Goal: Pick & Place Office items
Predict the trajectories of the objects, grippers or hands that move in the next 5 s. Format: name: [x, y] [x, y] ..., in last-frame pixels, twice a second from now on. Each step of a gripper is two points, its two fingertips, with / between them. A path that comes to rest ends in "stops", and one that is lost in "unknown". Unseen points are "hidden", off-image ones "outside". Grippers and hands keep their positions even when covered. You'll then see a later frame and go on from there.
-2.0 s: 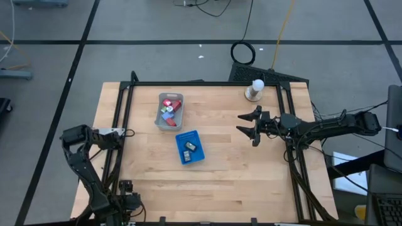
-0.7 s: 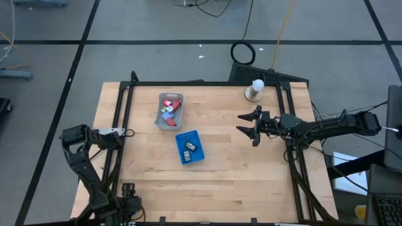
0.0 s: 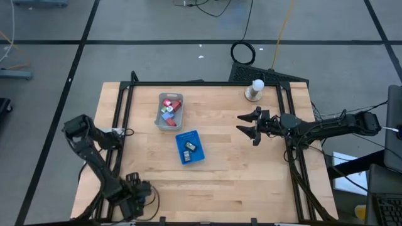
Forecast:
small blue box: [141, 200] [161, 176] [183, 156] [200, 127] [203, 115] [204, 116] [205, 113] [208, 112] [212, 111] [218, 112] [221, 113]
robot's left gripper: [141, 190]/[142, 203] [160, 173]/[166, 183] [180, 157]/[187, 163] [199, 127]/[205, 126] [204, 115]/[208, 110] [206, 117]/[209, 111] [206, 113]/[209, 106] [207, 112]/[210, 105] [214, 114]/[216, 105] [217, 114]/[218, 105] [222, 117]/[224, 108]
robot's right gripper: [236, 126]/[237, 117] [237, 124]/[238, 115] [238, 118]/[240, 109] [239, 112]/[242, 104] [231, 111]/[234, 102] [215, 112]/[217, 103] [216, 112]/[217, 103] [216, 115]/[216, 105] [215, 117]/[216, 104] [215, 116]/[216, 103] [208, 118]/[209, 106]

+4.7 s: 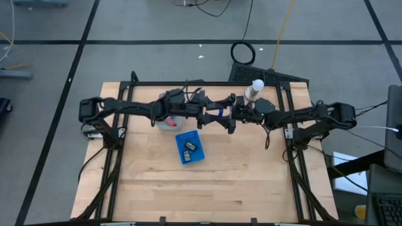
small blue box: [220, 112] [222, 113] [221, 113] [221, 112] [223, 110] [228, 107] [225, 111] [216, 119] [208, 127] [201, 134] [194, 135]
robot's left gripper: [221, 116]/[223, 107] [221, 118]/[224, 110] [221, 117]/[223, 108] [220, 116]/[223, 108] [221, 116]/[223, 106] [221, 108]/[221, 98] [205, 82]/[200, 79] [169, 73]/[171, 78] [150, 78]/[155, 86] [149, 81]/[155, 88] [147, 81]/[155, 88]
robot's right gripper: [211, 116]/[212, 103] [208, 118]/[209, 106] [210, 117]/[210, 108] [210, 115]/[211, 109] [211, 114]/[211, 109] [216, 111]/[215, 106] [220, 121]/[218, 116] [208, 126]/[207, 120] [201, 135]/[200, 130] [199, 143]/[197, 137] [194, 143]/[193, 138]

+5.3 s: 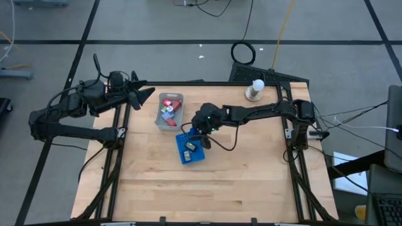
small blue box: [193, 134] [190, 136] [189, 137] [187, 140] [187, 143] [187, 144] stops
robot's left gripper: [147, 81]/[155, 88] [147, 80]/[154, 87] [147, 80]/[154, 87] [146, 79]/[154, 85] [146, 79]/[154, 85] [146, 79]/[154, 85] [147, 80]/[153, 89] [144, 87]/[143, 100] [142, 100]/[140, 116] [131, 101]/[128, 121] [143, 113]/[140, 132]
robot's right gripper: [189, 140]/[189, 135] [185, 142]/[185, 137] [183, 141]/[183, 136] [183, 143]/[182, 138] [182, 147]/[181, 142] [181, 148]/[180, 141] [184, 139]/[183, 130] [194, 123]/[193, 114] [206, 119]/[206, 111] [228, 112]/[228, 106] [244, 118]/[244, 113]

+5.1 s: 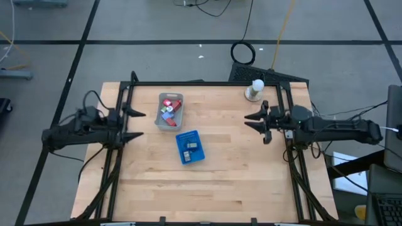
robot's left gripper: [146, 115]/[144, 133] [151, 120]/[148, 137] [152, 120]/[149, 138] [158, 124]/[156, 140] stops
robot's right gripper: [245, 121]/[244, 117] [248, 124]/[249, 120] [254, 122]/[255, 118] [252, 125]/[253, 120] [250, 127]/[251, 123] stops

